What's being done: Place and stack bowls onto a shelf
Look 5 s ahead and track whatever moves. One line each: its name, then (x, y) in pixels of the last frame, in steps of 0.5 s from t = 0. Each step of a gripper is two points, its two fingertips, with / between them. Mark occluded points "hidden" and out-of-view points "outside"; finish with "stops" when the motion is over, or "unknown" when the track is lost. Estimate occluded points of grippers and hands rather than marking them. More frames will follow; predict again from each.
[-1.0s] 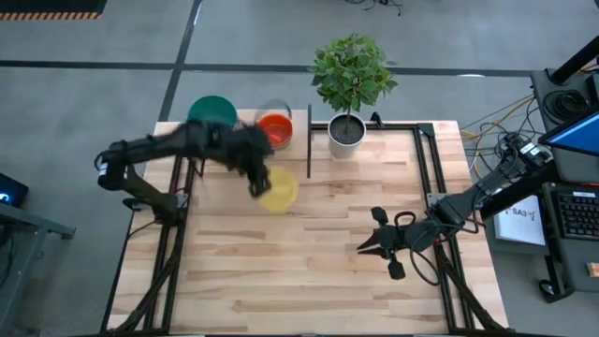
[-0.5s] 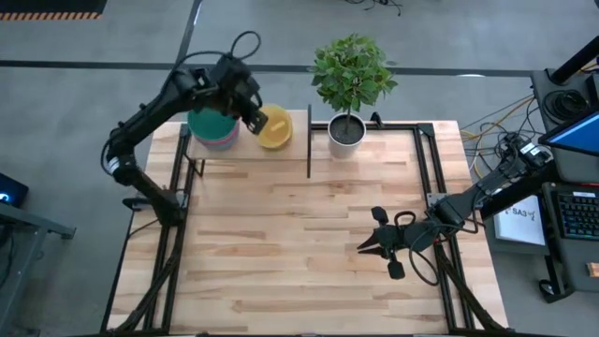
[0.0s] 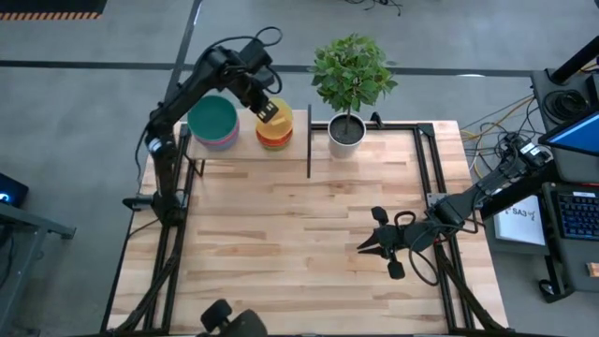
robot's left gripper: (264, 109)/(264, 109) (261, 117)/(261, 117) (260, 113)/(262, 115) (272, 100)/(274, 104) (276, 100)/(276, 100) (269, 101)/(269, 101) (264, 108)/(264, 108) (268, 110)/(268, 110) (283, 144)/(283, 144) (255, 183)/(255, 183) (239, 187)/(239, 187)
robot's right gripper: (358, 253)/(357, 251) (358, 252)/(358, 251) (358, 252)/(358, 251) (358, 250)/(358, 249) (358, 250)/(358, 249) (357, 251)/(357, 249) (356, 250)/(355, 248) (356, 250)/(355, 248) (354, 248)/(353, 246) (354, 224)/(354, 222) (365, 210)/(364, 209)

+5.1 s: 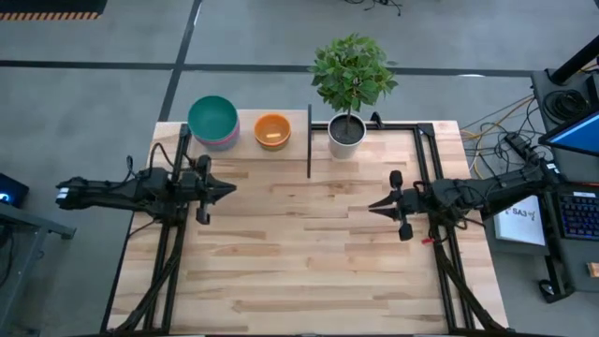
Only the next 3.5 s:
robot's right gripper: (368, 209)/(368, 207) (386, 192)/(385, 190) (379, 196)/(379, 194) stops

